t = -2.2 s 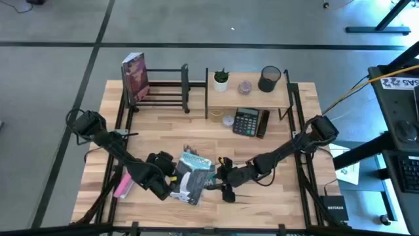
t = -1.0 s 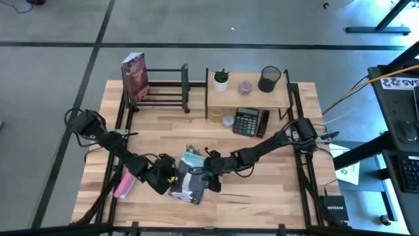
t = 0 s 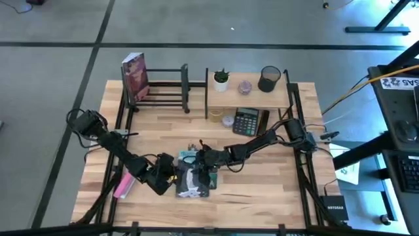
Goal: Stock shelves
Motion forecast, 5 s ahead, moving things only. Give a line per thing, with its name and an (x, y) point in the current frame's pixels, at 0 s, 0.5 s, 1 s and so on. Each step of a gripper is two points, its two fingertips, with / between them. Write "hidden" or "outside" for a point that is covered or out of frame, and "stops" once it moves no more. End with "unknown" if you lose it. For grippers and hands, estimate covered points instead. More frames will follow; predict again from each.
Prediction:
blue and dark grey book: (193, 174) (191, 165) (179, 133) (167, 98) (148, 79) (134, 74) (143, 75) (143, 76) (142, 77) (144, 77) (147, 77)
Arcadia book: (201, 167) (200, 163) (200, 158) stops
left gripper: (185, 174)/(183, 180) (183, 163)/(181, 166) (173, 135)/(173, 138) (160, 103)/(162, 106) (144, 86)/(147, 87) (134, 79)/(137, 80) (141, 77)/(145, 78) (141, 76)/(145, 77) (140, 75)/(144, 77) (141, 76)/(145, 77) (145, 78)/(149, 79)
right gripper: (191, 163)/(191, 170) (207, 167)/(206, 178) (215, 169)/(214, 181) stops

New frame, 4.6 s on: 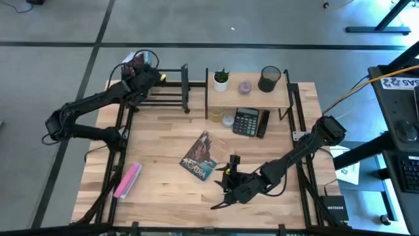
Arcadia book: (200, 156) (200, 156) (200, 156) (200, 156) (200, 156) (200, 156) (200, 156) (201, 157) (205, 163) (209, 169) (209, 173)
left gripper: (141, 76)/(145, 77) (145, 78)/(149, 79) (145, 78)/(149, 79) (140, 79)/(148, 81) (132, 80)/(146, 84) (129, 84)/(145, 89) (144, 105)/(158, 113) (179, 154)/(180, 167) (186, 161)/(186, 173) (193, 168)/(192, 180) (197, 172)/(195, 183)

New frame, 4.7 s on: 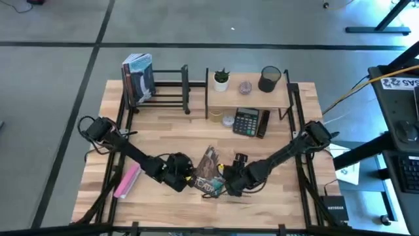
Arcadia book: (210, 172) (209, 173) (207, 175) (199, 172) (194, 169) (194, 170) (193, 172) (195, 174) (192, 173) stops
left gripper: (196, 171)/(194, 182) (198, 173)/(195, 184) (200, 176)/(196, 186) (195, 175)/(193, 184) (192, 174)/(189, 183) (190, 175)/(187, 184) (186, 175)/(183, 185) (186, 174)/(183, 184) stops
right gripper: (219, 167)/(217, 179) (218, 167)/(216, 179) (217, 168)/(215, 180) (216, 167)/(214, 179) (217, 166)/(215, 178) (211, 168)/(210, 179) (210, 167)/(209, 179) (209, 166)/(209, 178) (206, 163)/(206, 175) stops

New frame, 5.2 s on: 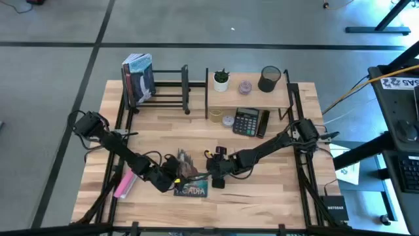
Arcadia book: (192, 174) (189, 170) (172, 132) (153, 79) (158, 75) (152, 77) (145, 78) stops
left gripper: (185, 175)/(183, 181) (182, 171)/(181, 176) (166, 136)/(168, 139) (150, 87)/(153, 88) (155, 79)/(158, 80) (149, 79)/(153, 81) (144, 80)/(148, 81) (141, 85)/(149, 87) (139, 92)/(152, 95) (137, 98)/(155, 102) (133, 120)/(151, 124)
right gripper: (206, 161)/(206, 172) (213, 162)/(212, 174) (224, 162)/(221, 174) (223, 163)/(219, 175) (222, 164)/(219, 176) stops

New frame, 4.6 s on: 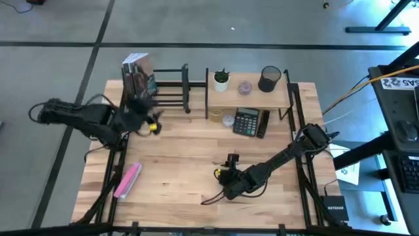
pink stapler: (128, 180) (128, 180) (128, 180) (128, 180) (127, 180) (129, 181) (153, 175) (196, 167) (216, 166) (218, 169) (216, 173)
left gripper: (137, 100)/(155, 104) (132, 125)/(150, 130) (128, 150)/(146, 156) (124, 175)/(141, 182) (123, 179)/(136, 184) (125, 179)/(134, 184) (149, 174)/(157, 178) (194, 166)/(198, 171) (212, 165)/(214, 170) (212, 168)/(214, 173) (209, 173)/(211, 177)
right gripper: (219, 165)/(217, 177) (221, 165)/(219, 176) (223, 166)/(222, 176) (226, 166)/(224, 175) (225, 166)/(224, 175) (226, 167)/(224, 176) (225, 167)/(223, 176) (225, 168)/(224, 177) (225, 169)/(225, 179) (227, 167)/(226, 176) (230, 162)/(229, 171)

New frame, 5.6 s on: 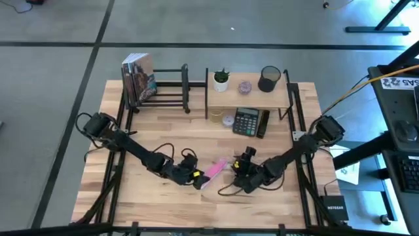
pink stapler: (214, 173) (211, 174) (211, 170) (210, 166) (210, 165) (216, 164) (219, 163) (221, 162) (221, 162) (223, 162) (249, 166)
left gripper: (209, 177)/(207, 182) (203, 186)/(207, 193) (202, 189)/(205, 198) (201, 190)/(203, 202) (200, 184)/(203, 197) (217, 177)/(220, 188) (220, 185)/(221, 197) (218, 198)/(217, 211) (216, 198)/(215, 211) (215, 199)/(214, 213) (211, 201)/(210, 215)
right gripper: (232, 157)/(230, 167) (223, 157)/(221, 167) (224, 173)/(224, 183) (228, 192)/(229, 204) (221, 186)/(221, 202) (232, 180)/(229, 195) (235, 176)/(229, 189) (234, 172)/(227, 183) (233, 170)/(225, 177) (234, 168)/(227, 174) (258, 171)/(252, 177)

